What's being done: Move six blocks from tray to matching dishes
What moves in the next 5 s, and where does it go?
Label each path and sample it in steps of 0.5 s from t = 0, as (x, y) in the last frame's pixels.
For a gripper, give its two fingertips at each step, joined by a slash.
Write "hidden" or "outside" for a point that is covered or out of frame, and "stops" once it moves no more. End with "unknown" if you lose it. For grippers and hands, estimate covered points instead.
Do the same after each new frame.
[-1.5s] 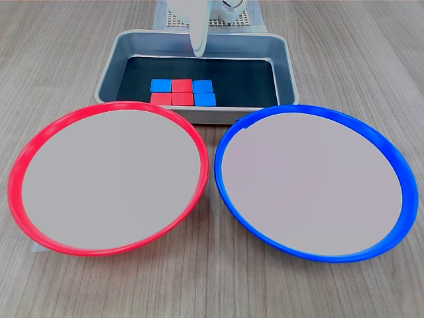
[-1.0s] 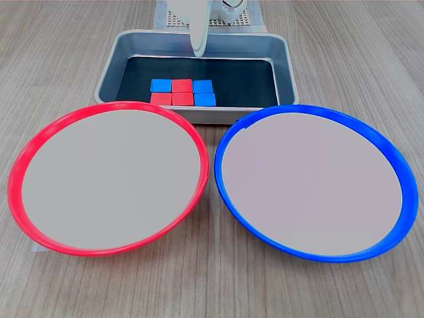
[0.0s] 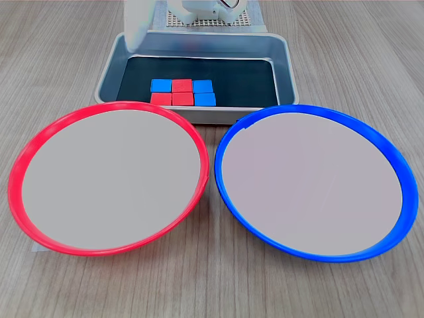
blue cube: (162, 89) (178, 86) (195, 83) (198, 83) (195, 79) (200, 65) (225, 79) (326, 209) stops
red cube: (182, 89) (198, 85) (215, 81) (218, 80) (219, 80) (222, 79) stops
blue cube: (203, 90) (220, 86) (236, 82) (240, 81) (241, 81) (244, 81) stops
red cube: (162, 103) (183, 101) (205, 99) (209, 99) (209, 99) (209, 99) (209, 99) (209, 99) (209, 99) (209, 99) (172, 71)
red cube: (183, 103) (204, 100) (225, 98) (229, 97) stops
blue cube: (205, 103) (225, 100) (246, 97) (250, 97) stops
white robot gripper: (132, 48)/(131, 52) (150, 61)/(153, 64) (169, 74)/(175, 75) (168, 71)/(193, 78) (173, 78)/(202, 86) (183, 70)/(210, 78) (208, 71)/(239, 80) (289, 133)/(346, 144) (180, 68)/(201, 86) (200, 92)/(223, 109) (166, 63)/(178, 81)

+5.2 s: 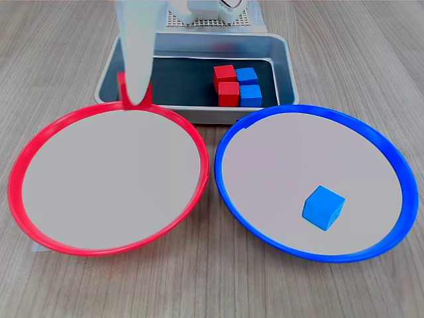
red cube: (225, 78) (225, 78) (225, 78) (223, 77) (218, 73) (184, 87) (136, 133) (130, 173) (130, 173) (130, 173) (122, 178)
red cube: (135, 90) (136, 140) (138, 191) (138, 191) (138, 191) (138, 191) (133, 195) (121, 205) stops
red cube: (229, 95) (229, 95) (229, 95) (228, 96) (228, 97) (228, 97) (228, 97) (228, 97) (192, 100) (157, 104) (140, 138)
white robot gripper: (134, 83)/(136, 104) (162, 67)/(173, 84) (189, 50)/(210, 65) (199, 62)/(222, 78) (204, 68)/(226, 83) (175, 84)/(184, 102) (156, 98)/(157, 118) (210, 66)/(221, 79) (182, 79)/(188, 96) (155, 93)/(155, 113) (157, 88)/(160, 106)

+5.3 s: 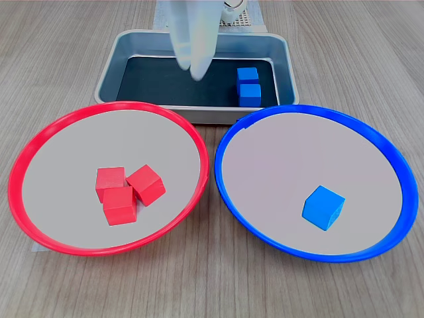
blue cube: (323, 208) (323, 208) (323, 208) (323, 208) (323, 208) (323, 208) (331, 212) (331, 212) (331, 212) (331, 212) (331, 218)
blue cube: (247, 80) (247, 80) (247, 80) (243, 64) (238, 47) (293, 149) (307, 191) (307, 191) (307, 191) (307, 191) (309, 196)
blue cube: (250, 96) (250, 96) (250, 96) (250, 96) (250, 96) (250, 96) (250, 96) (250, 96) (249, 91) (289, 113) (282, 174)
white robot gripper: (185, 70)/(197, 80) (225, 51)/(252, 62) (225, 71)/(262, 80) (226, 56)/(257, 66) (227, 41)/(252, 51) (280, 135)/(304, 145) (240, 57)/(249, 65) (236, 68)/(245, 97) (241, 82)/(246, 104) (276, 106)/(286, 128) (255, 94)/(269, 103)

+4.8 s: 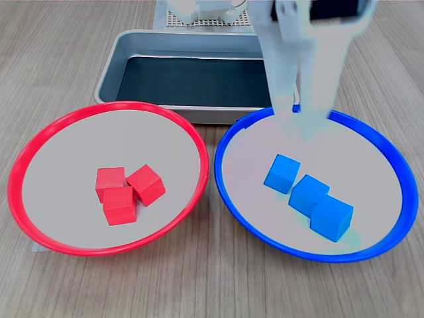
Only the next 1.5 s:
white robot gripper: (285, 126)/(307, 138) (211, 46)/(212, 50) (210, 49)/(210, 53) (208, 52)/(209, 56)

